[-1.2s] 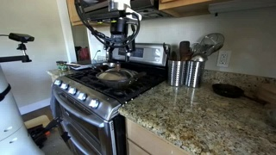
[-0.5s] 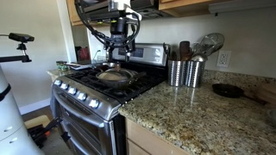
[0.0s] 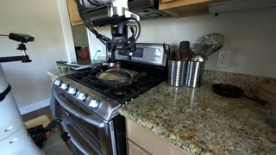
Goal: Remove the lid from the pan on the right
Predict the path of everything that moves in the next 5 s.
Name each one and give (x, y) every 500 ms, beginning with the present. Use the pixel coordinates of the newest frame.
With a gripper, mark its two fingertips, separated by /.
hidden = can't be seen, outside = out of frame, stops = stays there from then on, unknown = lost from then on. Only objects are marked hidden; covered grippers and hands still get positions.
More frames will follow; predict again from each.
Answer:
steel pan lid with brown knob: (117, 74) (117, 74) (117, 74) (117, 74) (117, 74) (117, 74) (117, 74) (117, 74) (117, 74) (116, 74) (117, 68)
gripper: (130, 61)/(115, 60) (130, 63)/(117, 62) (129, 61)/(116, 60) (127, 62)/(115, 61) (126, 64)/(114, 62) (124, 67)/(114, 65) (121, 67)/(111, 64) (122, 67)/(111, 65) (123, 68)/(115, 67) (121, 69)/(116, 68) (121, 65)/(116, 64)

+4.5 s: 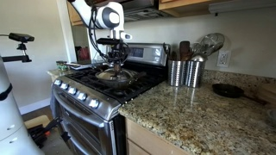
steel pan lid with brown knob: (116, 74) (117, 67) (125, 59) (142, 59) (163, 71) (184, 89) (187, 97) (186, 102) (182, 103) (177, 105) (175, 105)
gripper: (121, 69)/(116, 68) (121, 64)/(116, 63) (127, 52)/(121, 52) (147, 52)/(141, 52) (167, 59)/(160, 59) (187, 79)/(180, 77) (191, 90)/(184, 87) (187, 92)/(181, 89) (180, 93)/(175, 90) (180, 93)/(171, 87) (171, 76)/(159, 70)

